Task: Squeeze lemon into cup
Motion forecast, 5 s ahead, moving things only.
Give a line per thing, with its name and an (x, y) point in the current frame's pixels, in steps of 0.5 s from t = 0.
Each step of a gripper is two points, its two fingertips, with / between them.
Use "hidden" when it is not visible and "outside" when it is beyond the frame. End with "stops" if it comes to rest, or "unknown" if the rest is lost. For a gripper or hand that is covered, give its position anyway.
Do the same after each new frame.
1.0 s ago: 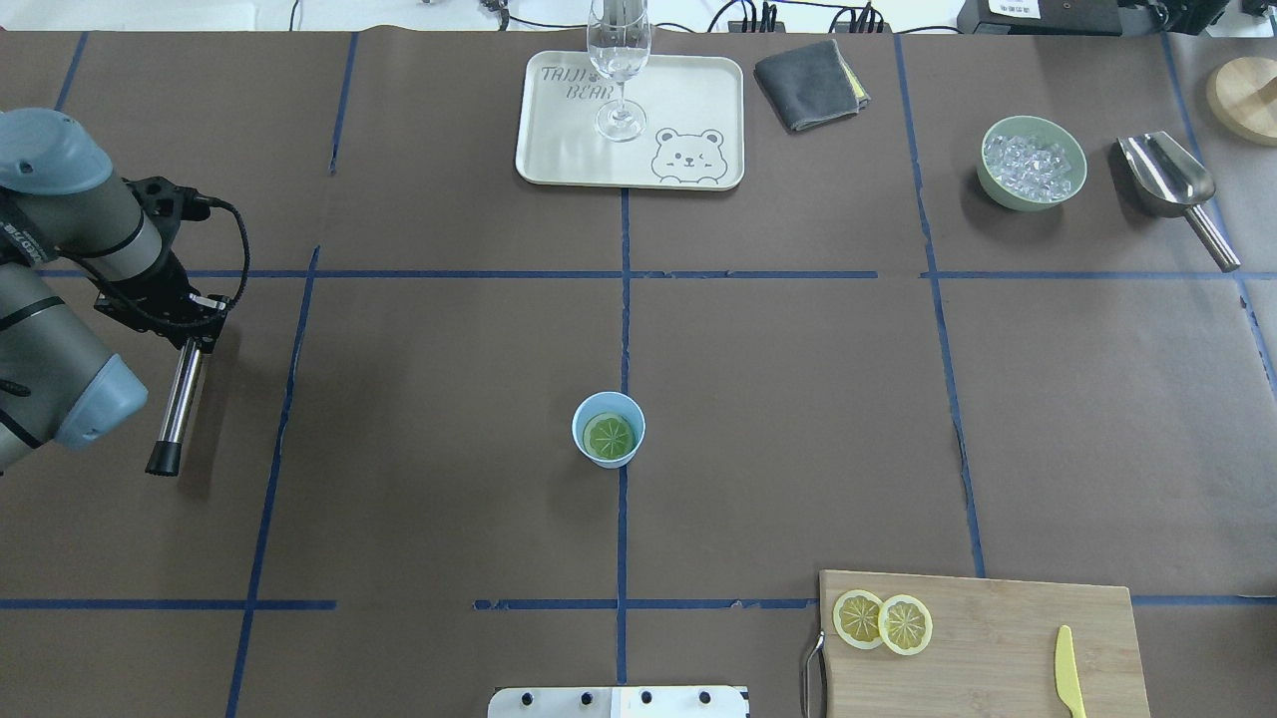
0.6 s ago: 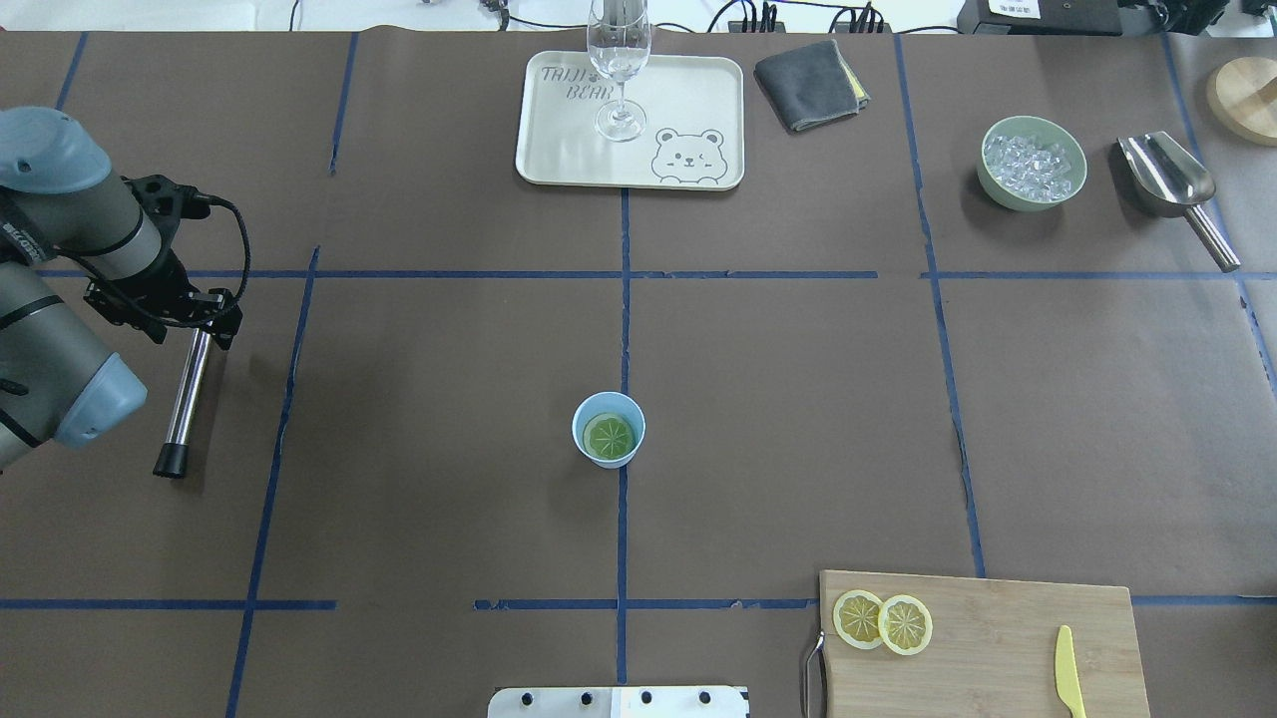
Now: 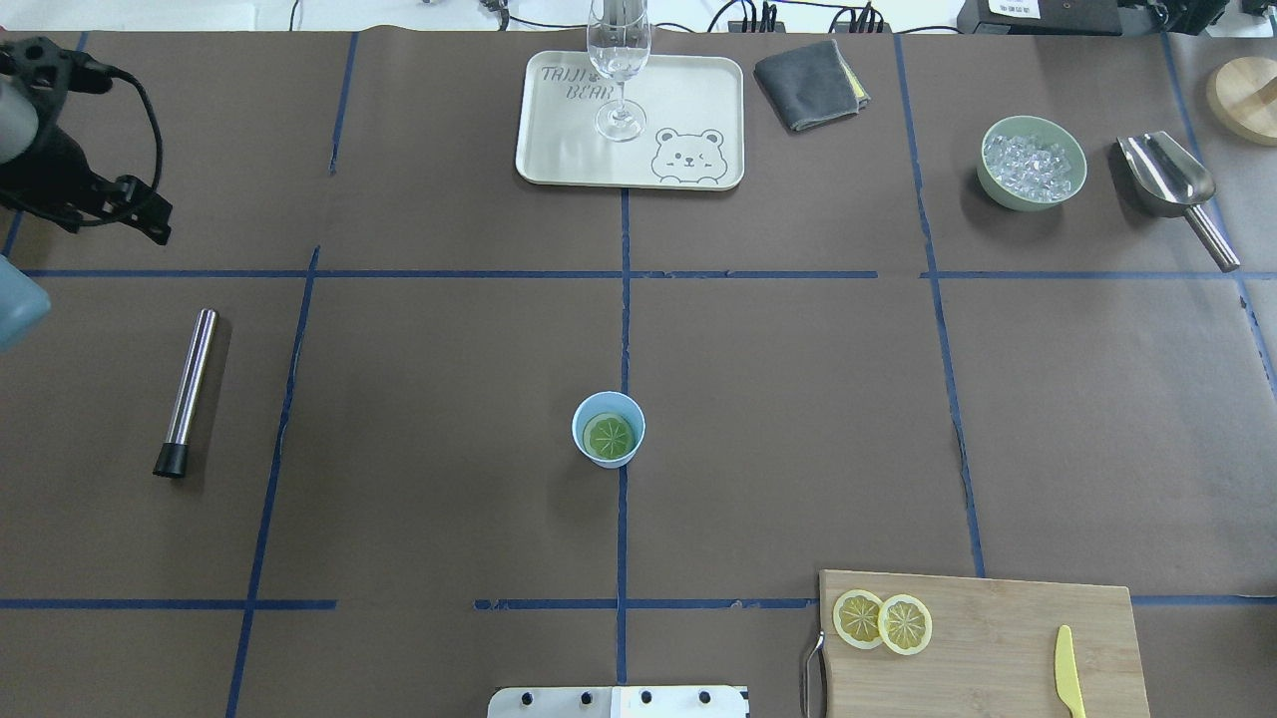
robot's left gripper: (82, 229)/(164, 241) outside outside outside outside outside outside outside outside outside outside

